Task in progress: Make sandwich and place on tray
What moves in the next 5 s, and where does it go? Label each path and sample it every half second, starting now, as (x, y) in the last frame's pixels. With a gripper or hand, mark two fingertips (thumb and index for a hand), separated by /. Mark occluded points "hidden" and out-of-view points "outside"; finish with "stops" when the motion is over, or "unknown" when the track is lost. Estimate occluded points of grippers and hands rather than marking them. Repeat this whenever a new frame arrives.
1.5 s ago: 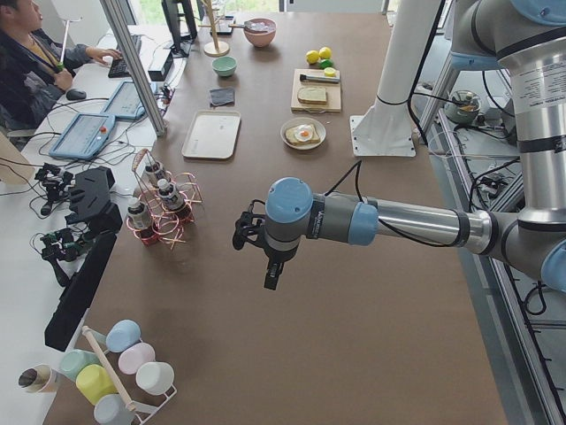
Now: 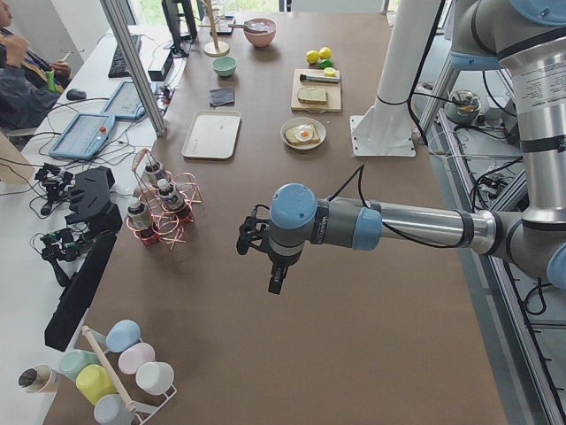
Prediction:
plain bread slice: (312, 95) (312, 95) (312, 95) (312, 95) (312, 95) (312, 95) (312, 95) (312, 95) (310, 98) (308, 108) (305, 121)
hand on the left: (21, 39)/(28, 42) outside outside outside outside outside outside outside (64, 77)/(70, 81) (63, 80)/(69, 83) (62, 83)/(68, 86)
robot's right gripper: (290, 13)/(290, 8) (289, 22)/(289, 18) (290, 34)/(291, 31) (297, 53)/(299, 49) (304, 75)/(306, 72) (309, 89)/(310, 85) (310, 93)/(311, 88) (311, 91)/(311, 90) (309, 90)/(309, 90) (302, 107)/(302, 107) (301, 122)/(301, 122)

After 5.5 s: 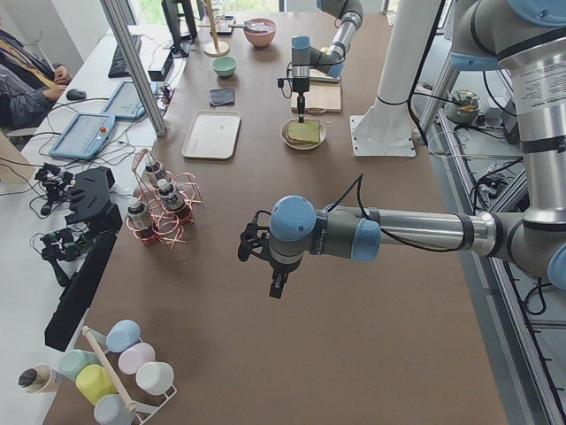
plain bread slice: (303, 132) (303, 132) (303, 132) (303, 132) (303, 132) (303, 132) (302, 130) (293, 126) (260, 124) (224, 126) (209, 128)
round white plate: (302, 134) (302, 134) (302, 134) (302, 134) (302, 134) (302, 134) (302, 133) (293, 128) (260, 127) (224, 129) (210, 131)
toast with fried egg: (302, 134) hidden hidden hidden hidden (302, 134) (302, 133) (293, 129) (260, 127) (224, 130) (210, 132)
hand on the right: (60, 77)/(65, 81) (62, 75)/(67, 80) (64, 73)/(69, 78) (66, 72)/(71, 77) stops
robot's left gripper: (277, 290)/(286, 259) (267, 258)/(273, 229) (272, 195)/(274, 172) (299, 163)/(299, 145) (307, 153)/(307, 142) (306, 153)/(306, 146) (305, 151)/(305, 151) (297, 146)/(297, 146) (258, 133)/(258, 133) (219, 138)/(219, 137) (212, 142)/(212, 140)
robot's right gripper: (301, 125)/(301, 125) (295, 115)/(296, 112) (283, 89)/(286, 85) (281, 60)/(282, 57) (289, 46)/(288, 43) (292, 43)/(291, 40) stops

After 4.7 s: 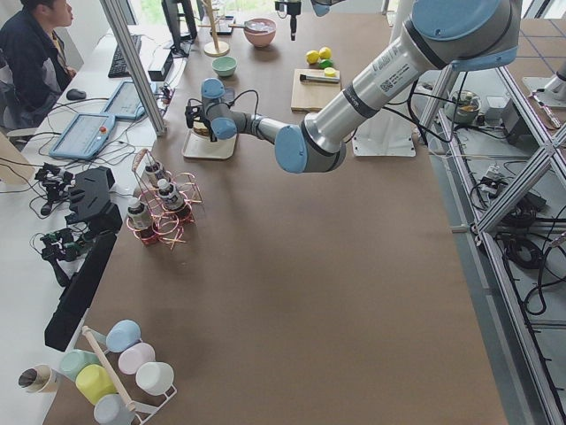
hand on the right: (69, 70)/(74, 74) (69, 70)/(74, 75) (68, 71)/(73, 75) (66, 73)/(71, 78) (63, 75)/(68, 80) (61, 77)/(65, 82) (60, 77)/(65, 83) (59, 77)/(64, 83) (56, 75)/(60, 81) (49, 70)/(51, 77) (33, 58)/(31, 64)
robot's left gripper: (214, 141)/(214, 141) (213, 142)/(213, 131) (221, 140)/(220, 121) (221, 166)/(227, 146) (223, 221)/(236, 199) (226, 242)/(240, 218) (225, 241)/(239, 217) (236, 244)/(248, 217) (259, 274)/(266, 244) (271, 285)/(277, 254) (276, 285)/(281, 254)
robot's right gripper: (294, 42)/(294, 39) (294, 42)/(293, 39) (292, 41)/(292, 37) (289, 31)/(288, 26) (286, 13)/(284, 5) (287, 7)/outside (285, 6)/outside (285, 6)/outside (280, 2)/outside stops

